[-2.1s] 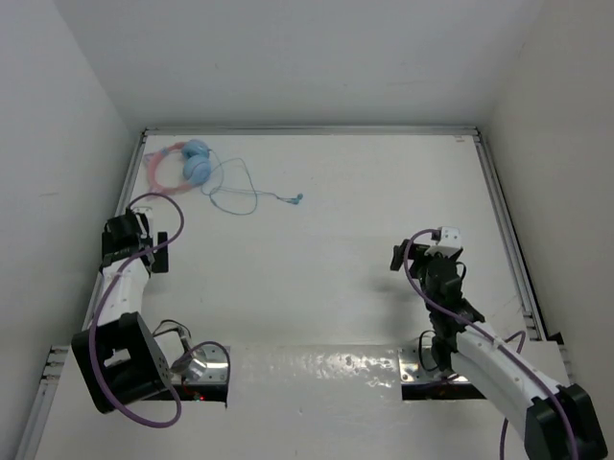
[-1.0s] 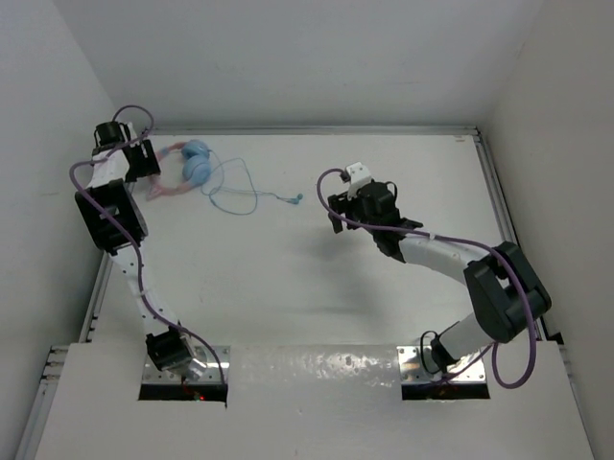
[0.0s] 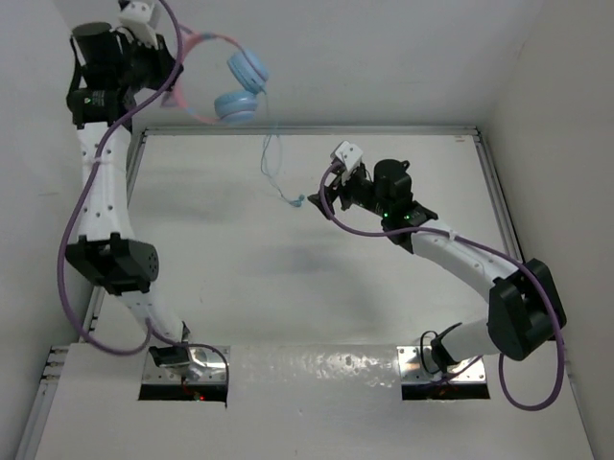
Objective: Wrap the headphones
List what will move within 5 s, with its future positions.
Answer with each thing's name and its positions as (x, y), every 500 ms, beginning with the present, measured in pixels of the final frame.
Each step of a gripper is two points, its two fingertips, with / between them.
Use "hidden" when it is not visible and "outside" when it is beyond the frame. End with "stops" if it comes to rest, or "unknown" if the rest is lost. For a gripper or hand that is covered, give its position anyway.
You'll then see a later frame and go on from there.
pink and blue cat-ear headphones with cord: (219, 80) (221, 82) (225, 83) (235, 122) (249, 173) (280, 190) (292, 197) (302, 197) (308, 186) (305, 183) (306, 181)
robot's left gripper: (176, 67)/(178, 67) (182, 67)/(183, 67) (187, 71)/(189, 71) (187, 84)/(188, 84) (212, 148)/(213, 149) (264, 162)/(264, 163) (283, 167)/(284, 168) (294, 162)/(295, 164) (296, 156)/(297, 157) (292, 151)/(292, 152) (291, 153)/(292, 154)
robot's right gripper: (309, 196)/(329, 171) (296, 206)/(312, 177) (268, 181)/(284, 156) (273, 181)/(273, 181) (310, 145)/(310, 145) (317, 110)/(317, 110) (336, 105)/(336, 105) (336, 119)/(336, 119) (336, 135)/(336, 135) (357, 134)/(357, 134) (377, 123)/(377, 123)

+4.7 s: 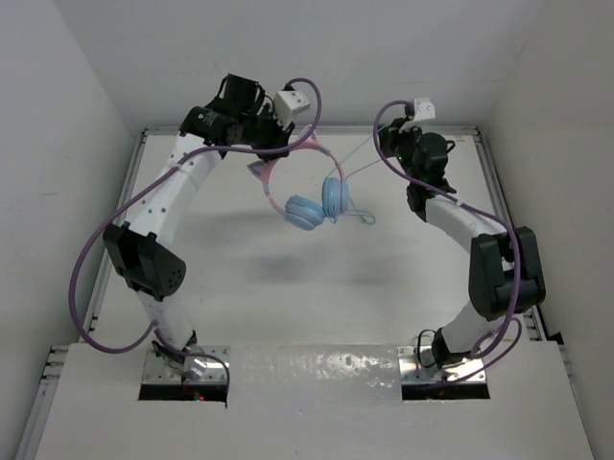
pink and blue cat-ear headphones with cord: (304, 182) (307, 180) (311, 178) (318, 166) (313, 136) (293, 105) (270, 87) (253, 99) (259, 140) (278, 161) (298, 170)
robot's left gripper: (289, 152)/(290, 153) (293, 154)/(294, 155) (294, 149)/(295, 150) (302, 141)/(303, 142) (295, 113)/(296, 113) (276, 89)/(277, 89) (240, 79)/(241, 79) (213, 94)/(214, 94) (231, 135)/(232, 136) (266, 143)/(267, 144) (280, 144)/(281, 145)
robot's right gripper: (377, 125)/(377, 125) (369, 112)/(369, 112) (355, 110)/(355, 110) (321, 141)/(326, 138) (311, 178)/(319, 175) (306, 189)/(306, 189) (247, 224)/(247, 224) (216, 218)/(216, 218) (245, 163)/(245, 163) (318, 131)/(318, 131) (338, 133)/(338, 133)

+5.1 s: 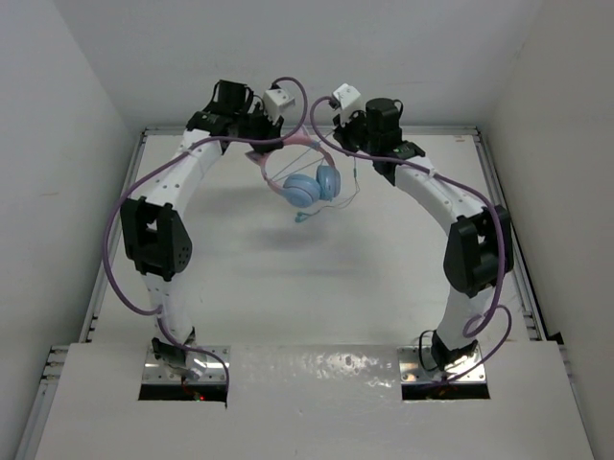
pink and blue cat-ear headphones with cord: (298, 170) (298, 164) (298, 159) (301, 145) (306, 125) (309, 106) (307, 100) (289, 95) (278, 143) (276, 172) (283, 182)
robot's left gripper: (281, 144)/(282, 145) (281, 129)/(282, 130) (284, 129)/(285, 130) (286, 112)/(287, 113) (288, 97)/(289, 98) (286, 76)/(287, 77) (282, 68)/(283, 68) (260, 71)/(261, 70) (250, 136)/(252, 136) (249, 152)/(251, 153) (264, 159)/(266, 160)
robot's right gripper: (336, 133)/(336, 133) (334, 140)/(334, 140) (329, 131)/(329, 131) (322, 155)/(333, 149) (309, 169)/(319, 165) (301, 179)/(306, 178) (298, 187)/(298, 187) (239, 219)/(239, 219) (214, 216)/(214, 216) (246, 167)/(246, 167) (300, 144)/(300, 144)

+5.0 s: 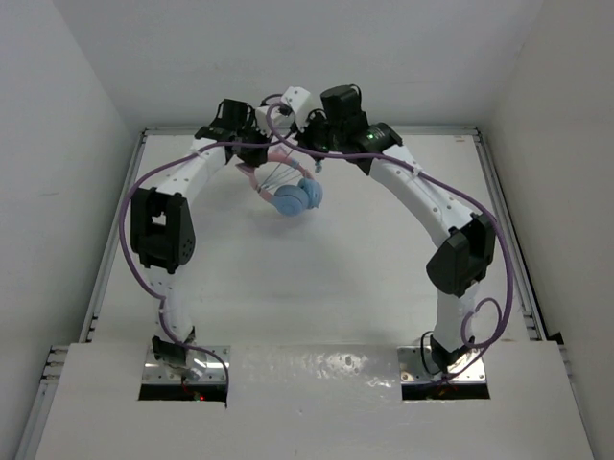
pink and blue cat-ear headphones with cord: (283, 182) (301, 178) (296, 196) (295, 198) (289, 201) (279, 199) (278, 199) (280, 199) (283, 198) (290, 188) (288, 180)
robot's left gripper: (264, 159)/(266, 160) (283, 150)/(284, 151) (284, 162)/(285, 163) (284, 163)/(285, 165) (284, 168)/(285, 169) (272, 162)/(273, 164) (272, 163)/(273, 164) (273, 163)/(274, 165) (274, 163)/(275, 165) (272, 155)/(274, 157) (270, 150)/(271, 151)
robot's right gripper: (301, 144)/(301, 144) (335, 151)/(335, 151) (329, 167)/(329, 167) (328, 176)/(328, 176) (336, 175)/(338, 173) (326, 173)/(332, 166) (291, 170)/(300, 162) (297, 176)/(300, 174) (298, 183)/(304, 180) (301, 170)/(315, 163) (310, 182)/(331, 177)

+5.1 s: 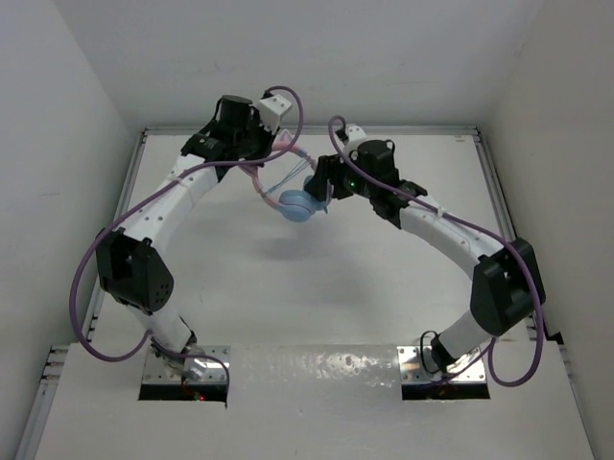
pink and blue cat-ear headphones with cord: (288, 179) (286, 181) (289, 181) (311, 191) (334, 188) (340, 194) (351, 190) (364, 188) (374, 182) (378, 178) (381, 181)
robot's left gripper: (269, 150)/(270, 151) (268, 151)/(269, 152) (267, 155)/(272, 158) (263, 150)/(277, 156) (237, 144)/(251, 149) (231, 148)/(246, 152) stops
robot's right gripper: (306, 186)/(327, 181) (304, 191)/(321, 188) (313, 187)/(325, 183) (335, 185)/(346, 180) (354, 178)/(364, 171) (356, 188)/(365, 182) (366, 185)/(376, 181) (379, 187)/(388, 185) (391, 180)/(401, 179) (397, 178)/(408, 179) (392, 179)/(416, 179)

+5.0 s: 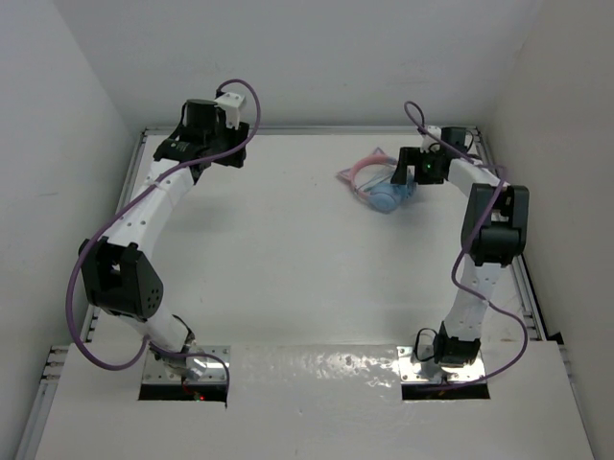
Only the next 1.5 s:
robot's left gripper: (229, 150)/(244, 155) (227, 151)/(242, 155) (178, 207)/(193, 206) (177, 223)/(191, 221)
robot's right gripper: (392, 180)/(416, 180) (406, 155)/(431, 159) (475, 186)/(500, 208) (491, 197)/(515, 223)

